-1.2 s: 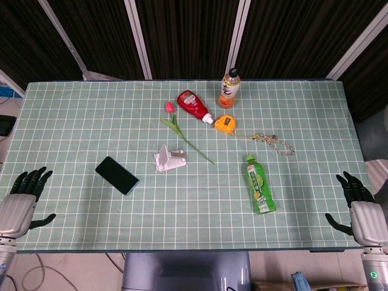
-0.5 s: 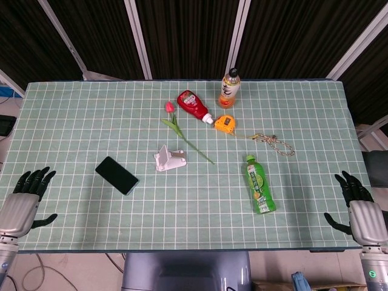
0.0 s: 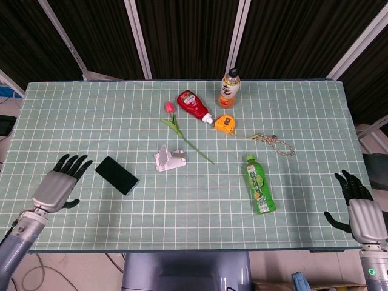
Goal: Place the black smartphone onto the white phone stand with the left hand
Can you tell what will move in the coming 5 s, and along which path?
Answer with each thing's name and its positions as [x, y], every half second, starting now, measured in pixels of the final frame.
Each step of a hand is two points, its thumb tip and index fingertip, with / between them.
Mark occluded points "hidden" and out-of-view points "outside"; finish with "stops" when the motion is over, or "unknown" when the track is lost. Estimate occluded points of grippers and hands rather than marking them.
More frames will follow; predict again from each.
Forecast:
black smartphone: [117, 176] [117, 176] [117, 176] [117, 176] [117, 176] [117, 175] [120, 170] [133, 154] [153, 147] [162, 149] [163, 150]
left robot hand: [79, 201]/[92, 161] [98, 188]/[120, 157] [104, 188]/[124, 162] [107, 188]/[126, 164] [109, 187]/[128, 165] [109, 186]/[128, 165] [114, 182]/[130, 160] [133, 167]/[138, 144] [156, 160]/[153, 137] [166, 162]/[162, 140] [167, 162]/[163, 142]

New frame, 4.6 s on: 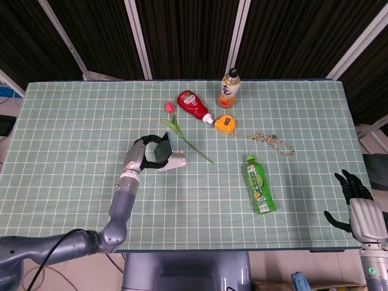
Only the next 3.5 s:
left robot hand: [167, 161]/[163, 140] [167, 162]/[163, 142] [167, 162]/[162, 142] [167, 163]/[163, 143] [166, 163]/[163, 143] [166, 164]/[160, 138] [163, 168]/[153, 134] [160, 172]/[150, 135]

